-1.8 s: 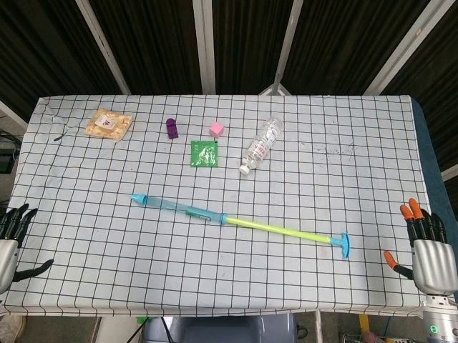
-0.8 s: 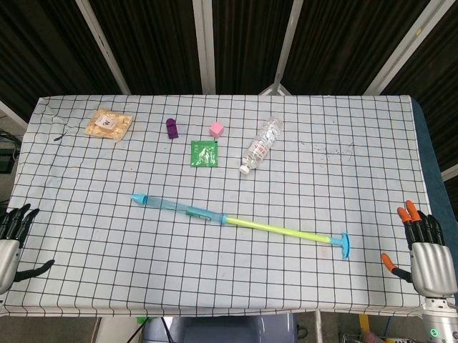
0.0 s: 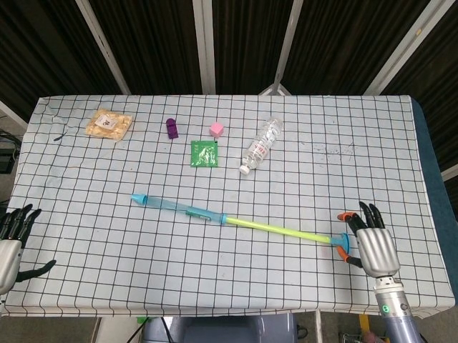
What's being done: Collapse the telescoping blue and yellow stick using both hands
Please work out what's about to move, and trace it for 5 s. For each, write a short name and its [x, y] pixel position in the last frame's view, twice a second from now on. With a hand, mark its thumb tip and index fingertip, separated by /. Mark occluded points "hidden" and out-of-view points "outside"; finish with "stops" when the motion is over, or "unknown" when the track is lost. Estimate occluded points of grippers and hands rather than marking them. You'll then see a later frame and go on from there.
left robot hand: [55, 261]/[41, 210] [57, 262]/[44, 210] [57, 262]/[44, 210] [57, 262]/[43, 210] [57, 261]/[43, 210] [57, 261]/[43, 210] [67, 257]/[57, 206] [99, 243]/[102, 196] [134, 223]/[146, 186] [153, 214]/[165, 184] [154, 208]/[164, 180]
right robot hand: [339, 247]/[339, 217] [326, 242]/[326, 222] [327, 244]/[328, 226] [328, 244]/[331, 230] [328, 246]/[330, 233] stops

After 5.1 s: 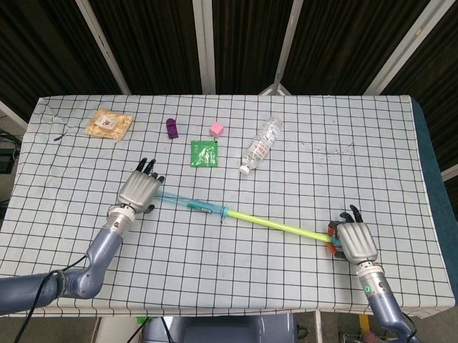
blue and yellow telescoping stick: [242, 217] [242, 217] [242, 218] [241, 218] [235, 219] [233, 223] [233, 228] [228, 230] [223, 231] [220, 232] [219, 231]
left robot hand: [154, 207]/[163, 179] [157, 205]/[164, 182] [158, 205]/[163, 186] [156, 206]/[161, 188] [152, 208]/[157, 190] [156, 215]/[164, 197] [165, 225]/[172, 207] [167, 229]/[174, 211] [168, 230]/[176, 211] stops
right robot hand: [329, 244]/[330, 234] [330, 244]/[330, 234] [330, 244]/[331, 234] [329, 244]/[330, 234] [322, 241]/[323, 232] [315, 240]/[316, 231] [306, 242]/[305, 231] [292, 243]/[291, 232] [279, 244]/[277, 233] [271, 246]/[269, 234] [271, 244]/[265, 225]

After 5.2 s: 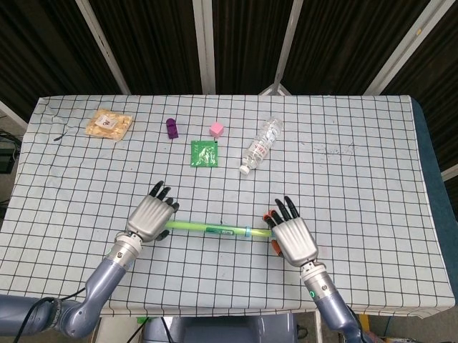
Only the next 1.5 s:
blue and yellow telescoping stick: [219, 229] [222, 240] stops
left robot hand: [169, 232]/[178, 207] [164, 240]/[178, 202] [136, 246]/[146, 198] [105, 251]/[107, 200]
right robot hand: [273, 242]/[265, 218] [297, 237]/[286, 199] [336, 241]/[334, 198] [364, 246]/[369, 201]

